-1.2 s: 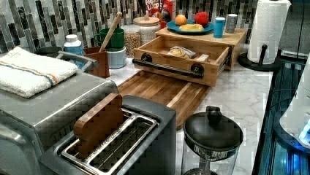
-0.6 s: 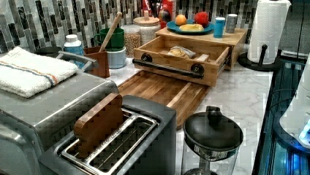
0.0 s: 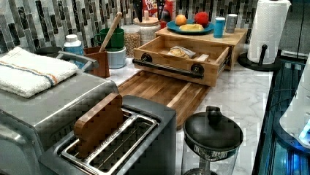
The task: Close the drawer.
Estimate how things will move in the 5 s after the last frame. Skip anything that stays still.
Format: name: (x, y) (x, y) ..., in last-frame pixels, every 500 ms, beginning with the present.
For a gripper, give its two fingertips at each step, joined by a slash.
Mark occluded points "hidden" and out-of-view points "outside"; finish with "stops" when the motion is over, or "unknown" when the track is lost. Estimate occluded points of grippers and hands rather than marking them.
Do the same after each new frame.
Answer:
wooden drawer with black handle: (182, 59) (182, 59) (182, 59) (182, 59) (182, 59) (182, 59) (185, 56) (190, 52) (195, 47) (199, 43) (199, 43)
black robot gripper: (140, 22)/(159, 19) (133, 30)/(153, 27) (135, 48)/(143, 46) (141, 63)/(143, 62) (148, 74)/(150, 73) (155, 81)/(158, 80) (162, 75)/(165, 74) (169, 70)/(171, 69) (175, 64)/(177, 63) (180, 58)/(182, 57) (181, 58)/(183, 57)

